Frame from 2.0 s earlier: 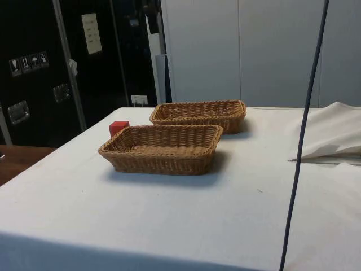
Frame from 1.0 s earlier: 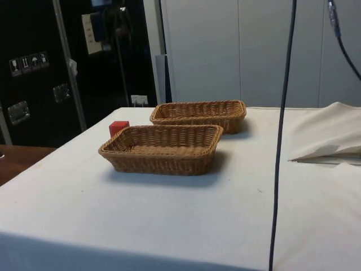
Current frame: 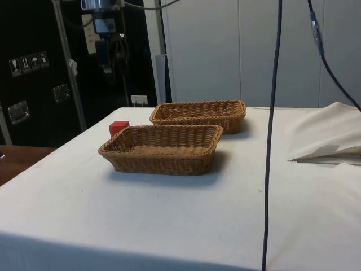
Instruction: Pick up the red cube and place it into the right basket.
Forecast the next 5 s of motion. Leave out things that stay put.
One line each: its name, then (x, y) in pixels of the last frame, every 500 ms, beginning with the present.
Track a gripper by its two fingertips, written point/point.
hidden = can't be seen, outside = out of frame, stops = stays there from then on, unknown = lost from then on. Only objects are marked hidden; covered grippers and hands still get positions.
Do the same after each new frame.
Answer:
black robot gripper: (111, 84)/(125, 78) (114, 96)/(126, 90) (116, 111)/(126, 104) (120, 118)/(128, 110) (118, 121)/(127, 113) (118, 123)/(128, 116) (120, 126)/(131, 118) (123, 129)/(133, 121) (120, 126)/(129, 118) (112, 130)/(122, 122) (110, 135)/(120, 126)

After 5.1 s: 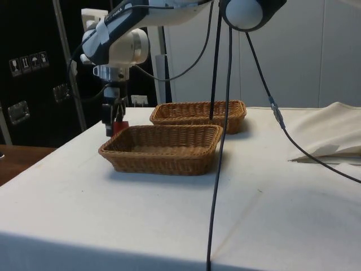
red cube: (119, 130) (120, 127) (123, 119) (127, 105) (132, 92) (135, 83) (136, 79) (137, 77) (138, 75) (139, 78) (147, 82)
black robot gripper: (109, 136)/(120, 127) (112, 132)/(120, 125) (115, 123)/(123, 117) (120, 109)/(127, 104) (125, 96)/(132, 92) (127, 86)/(134, 82) (128, 82)/(136, 78) (129, 80)/(137, 77) (131, 78)/(139, 75) (132, 81)/(140, 77) (140, 85)/(147, 81)

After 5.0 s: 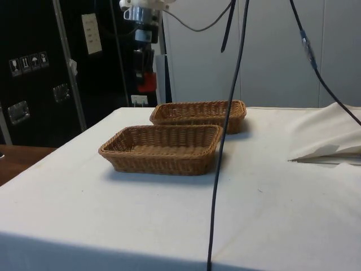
red cube: (147, 82) (156, 85) (164, 89) (172, 98) (179, 104) (185, 111) (190, 116) stops
black robot gripper: (140, 85)/(147, 81) (151, 89)/(157, 85) (158, 93)/(164, 89) (166, 103)/(171, 99) (172, 109)/(178, 104) (179, 114)/(184, 109) (184, 118)/(189, 112) (182, 115)/(188, 107) (180, 101)/(185, 94) (177, 102)/(182, 95) (173, 104)/(178, 97)

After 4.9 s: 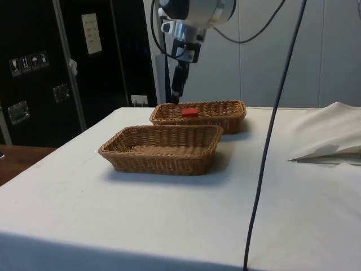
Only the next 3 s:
black robot gripper: (174, 103)/(179, 96) (169, 108)/(174, 100) (168, 106)/(171, 98) (165, 106)/(168, 98) (162, 105)/(166, 98) (159, 104)/(163, 96) (156, 102)/(161, 95)

